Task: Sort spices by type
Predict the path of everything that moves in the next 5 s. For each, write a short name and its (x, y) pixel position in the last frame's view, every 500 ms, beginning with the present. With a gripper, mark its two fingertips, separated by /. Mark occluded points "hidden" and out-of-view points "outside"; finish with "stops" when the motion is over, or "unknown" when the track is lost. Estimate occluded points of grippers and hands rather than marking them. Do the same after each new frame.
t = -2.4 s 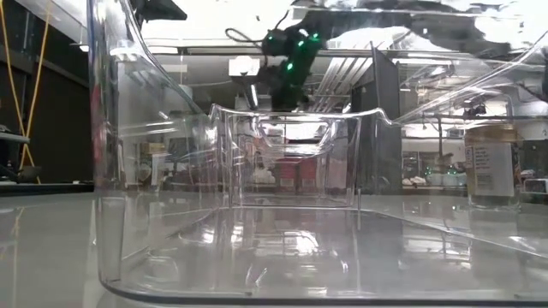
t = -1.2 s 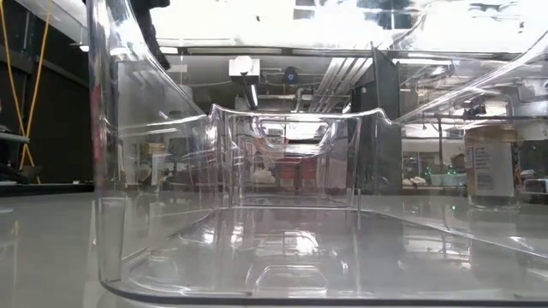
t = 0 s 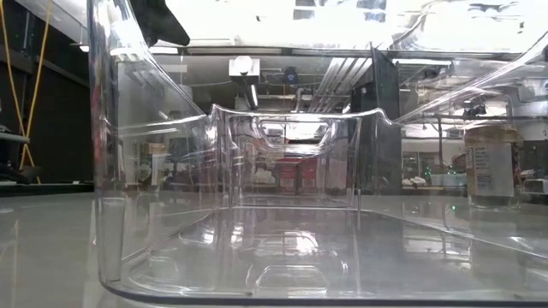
red spice tin: hidden (454, 174) (428, 176) (421, 176) (420, 175) (418, 175) (373, 142) (314, 105) (308, 133) (311, 139) (313, 145)
robot's left gripper: (189, 42)/(189, 42) (188, 43)/(188, 43) (187, 44)/(187, 44) (177, 42)/(177, 42) (160, 22)/(160, 22) (159, 21)/(159, 21) outside outside outside (192, 14)/(192, 14) (192, 15)/(192, 15)
robot's right gripper: outside (457, 149)/(457, 149) (406, 134)/(406, 134) (398, 107)/(407, 111) (396, 127)/(426, 133) (407, 168)/(432, 166) (411, 124)/(426, 123) (305, 100)/(320, 106) (301, 120)/(317, 124) (307, 124)/(326, 127) (311, 130)/(329, 133)

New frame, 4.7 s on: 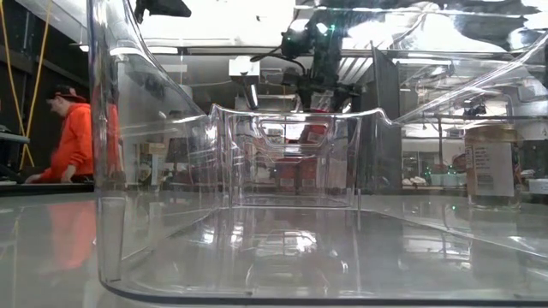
red spice tin: (313, 142) (313, 146) (313, 148) (312, 154) (312, 159) (309, 163) (307, 166) (306, 169) stops
robot's left gripper: (192, 15)/(192, 15) (192, 15)/(192, 15) (192, 17)/(192, 17) (191, 18)/(191, 18) (188, 25)/(188, 25) (186, 31)/(186, 31) (184, 40)/(184, 40) stops
robot's right gripper: (308, 124)/(326, 127) (313, 133)/(331, 136) (313, 132)/(331, 136) (311, 140)/(329, 143) (310, 148)/(330, 150) (304, 147)/(325, 149) (302, 146)/(322, 148) (300, 146)/(320, 148) (306, 145)/(326, 146) (256, 135)/(276, 145) (266, 152)/(287, 158)

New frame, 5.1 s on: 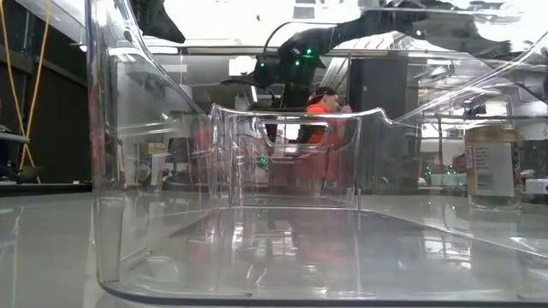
robot's left gripper: (185, 41)/(185, 41) (183, 43)/(183, 43) (186, 18)/(186, 18) (136, 12)/(133, 10) outside outside outside (34, 118)/(34, 118) (148, 129)/(148, 129) (56, 115)/(56, 115) (30, 156)/(30, 156)
robot's right gripper: (272, 154)/(292, 159) (263, 129)/(282, 135) (265, 115)/(278, 123) (301, 77)/(301, 77) (298, 50)/(298, 50) (298, 50)/(298, 50) (298, 50)/(298, 50) (298, 50)/(298, 50) (299, 51)/(299, 51) (290, 39)/(290, 39) (244, 67)/(244, 67)

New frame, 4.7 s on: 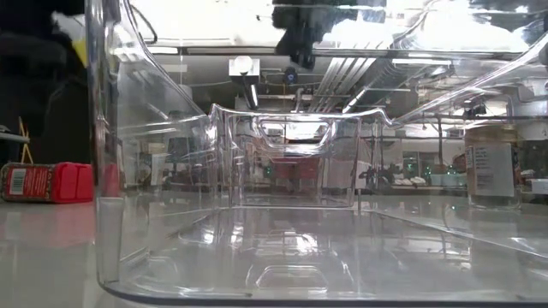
red spice tin: (53, 182) (53, 182) (99, 183) (145, 184) (161, 185) (158, 185) stops
robot's left gripper: (34, 137)/(34, 137) (32, 163)/(32, 163) (84, 168)/(84, 168) (152, 145)/(152, 145) (152, 160)/(152, 160) (141, 169)/(141, 169) (126, 153)/(126, 153) (113, 163)/(113, 163) (127, 153)/(127, 153) (131, 156)/(131, 156) (113, 168)/(113, 168)
robot's right gripper: (277, 53)/(277, 53) (227, 57)/(227, 57) (226, 53)/(226, 53) (242, 65)/(242, 65) (244, 69)/(244, 69) stops

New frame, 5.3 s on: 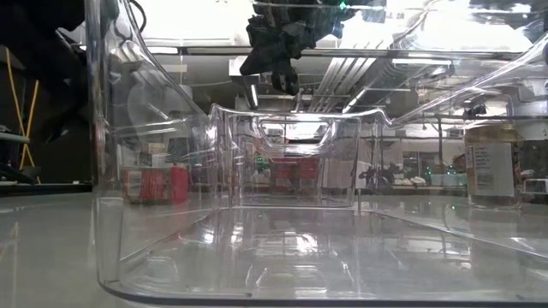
red spice tin: (155, 185) (155, 185) (151, 178) (137, 169) (137, 169) (137, 169) (137, 169) (138, 169) (140, 169) (148, 149) (199, 101)
robot's left gripper: (131, 146)/(131, 146) (125, 163)/(125, 163) (109, 172)/(109, 172) (91, 175)/(91, 175) (124, 72)/(123, 70) (150, 85)/(123, 82) (147, 112)/(101, 111) (158, 134)/(113, 138) (159, 154)/(115, 157) (152, 159)/(128, 160) (211, 74)/(218, 67)
robot's right gripper: (244, 72)/(244, 72) (245, 73)/(245, 73) (245, 73)/(245, 73) (243, 72)/(243, 72) (245, 29)/(245, 29) outside outside outside outside outside outside

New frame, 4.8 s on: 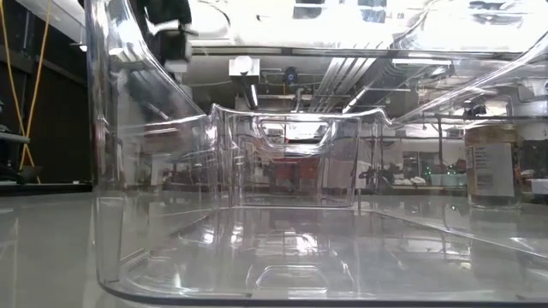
red spice tin: (158, 118) (260, 74) (272, 111) (276, 141) (278, 163) (277, 166) (272, 170) (270, 173) (270, 173) (271, 173) (276, 173)
clear plastic bin: (318, 167) (318, 167) (318, 167) (316, 167) (309, 168) stops
robot's left gripper: (172, 121)/(164, 121) (253, 77)/(263, 68) (264, 115)/(278, 111) (263, 135)/(279, 131) (264, 149)/(280, 144) (265, 148)/(281, 144) (264, 148)/(283, 143) (253, 122)/(269, 116) (237, 146)/(238, 146) (238, 152)/(238, 152) (249, 162)/(249, 162)

